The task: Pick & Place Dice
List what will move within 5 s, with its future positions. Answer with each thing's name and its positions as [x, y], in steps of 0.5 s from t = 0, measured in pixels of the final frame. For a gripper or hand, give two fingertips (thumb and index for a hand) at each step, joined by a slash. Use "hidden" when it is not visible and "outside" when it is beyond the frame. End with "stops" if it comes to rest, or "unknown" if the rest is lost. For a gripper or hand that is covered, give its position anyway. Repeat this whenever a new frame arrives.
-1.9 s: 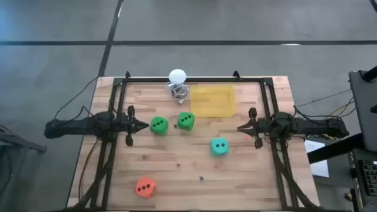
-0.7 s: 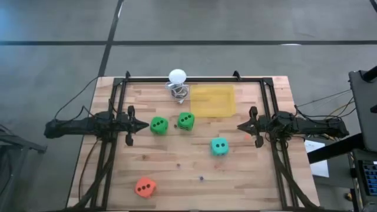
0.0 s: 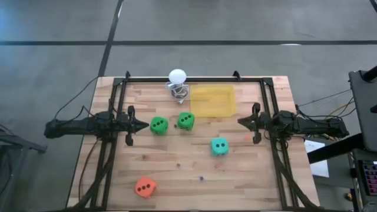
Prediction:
robot's left gripper: [149, 125]/[149, 126] [149, 122]/[149, 123] [148, 120]/[148, 121] [148, 120]/[148, 121] [148, 120]/[148, 121] [148, 120]/[148, 120] stops
robot's right gripper: [237, 122]/[237, 120] [237, 121]/[237, 120] [243, 113]/[244, 111] [244, 116]/[244, 113] [247, 126]/[250, 121] [251, 135]/[254, 130] [246, 139]/[250, 134] [245, 140]/[248, 136] [245, 137]/[246, 136] [245, 137]/[245, 136] [237, 116]/[238, 115]

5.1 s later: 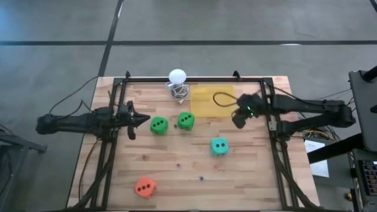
passerby's hand: outside outside outside outside outside outside [26, 55]/[24, 63] [30, 26]/[27, 34] [49, 8]/[44, 14] outside outside
robot's left gripper: [151, 117]/[151, 118] [158, 118]/[158, 119] stops
robot's right gripper: [236, 111]/[237, 110] [228, 98]/[229, 97] [223, 100]/[223, 99] [223, 101]/[225, 98] [226, 99]/[229, 93] [226, 120]/[227, 113] [225, 151]/[224, 144] [220, 160]/[218, 151] [218, 157]/[218, 148] [220, 157]/[219, 148] [221, 151]/[221, 142]

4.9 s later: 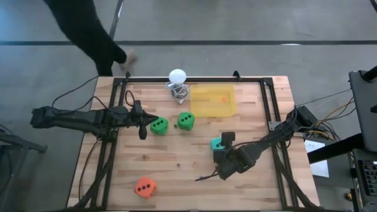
large turquoise die: [219, 147] [220, 148] [219, 146] [219, 144] [216, 140] [216, 140] [216, 141] [217, 136] [214, 118] [208, 100] [205, 98]
robot's right gripper: [220, 152]/[220, 143] [221, 154]/[222, 146] [221, 155]/[221, 146] [221, 152]/[221, 143] [219, 146]/[219, 142] [218, 145]/[218, 144] [219, 145]/[219, 144] [220, 139]/[220, 138] [217, 118]/[217, 118] [209, 99]/[209, 99] [205, 95]/[205, 95]

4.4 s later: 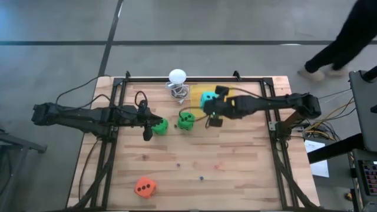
large turquoise die: [209, 101] [206, 99] [203, 96] [200, 94] stops
robot's left gripper: [162, 119]/[163, 121] [162, 119]/[163, 121] [163, 119]/[163, 121] [163, 119]/[163, 121] [162, 119]/[163, 121] [162, 119]/[163, 121] [162, 118]/[163, 120] [169, 116]/[170, 118] [170, 121]/[170, 123] [169, 123]/[170, 125] [169, 126]/[169, 128]
robot's right gripper: [210, 102]/[211, 102] [205, 95]/[205, 94] [202, 94]/[202, 94] [201, 95]/[201, 95] [200, 97]/[200, 96] [200, 98]/[200, 93] [203, 117]/[203, 111] [220, 139]/[221, 135] [220, 158]/[220, 154] [217, 168]/[217, 164] [217, 169]/[217, 165]

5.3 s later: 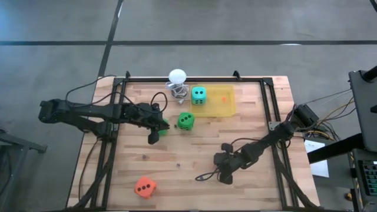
robot's right gripper: [216, 168]/[217, 163] [215, 167]/[215, 162] [213, 166]/[214, 161] [213, 165]/[213, 163] [214, 165]/[214, 164] [214, 153]/[214, 152] [215, 121]/[216, 120] [221, 101]/[222, 101] [218, 100]/[218, 99] [219, 98]/[220, 97] [218, 100]/[221, 96]

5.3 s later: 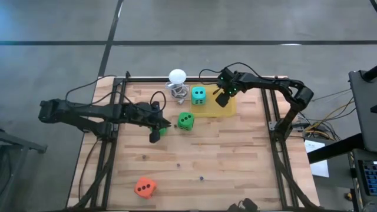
robot's left gripper: [171, 124]/[171, 126] [170, 124]/[170, 126] [171, 129]/[171, 131] [170, 132]/[170, 134] [173, 150]/[172, 152] [179, 155]/[175, 163] [181, 161]/[176, 169] [180, 161]/[176, 168] [181, 162]/[177, 166] [181, 163]/[177, 166] [179, 165]/[178, 165]
robot's right gripper: [221, 99]/[224, 95] [221, 100]/[224, 96] [220, 94]/[223, 90] [223, 101]/[226, 96] [225, 106]/[228, 101] [226, 111]/[228, 105] [227, 112]/[229, 106] [227, 112]/[229, 107] [227, 112]/[229, 107] [227, 114]/[229, 108] [226, 117]/[228, 111]

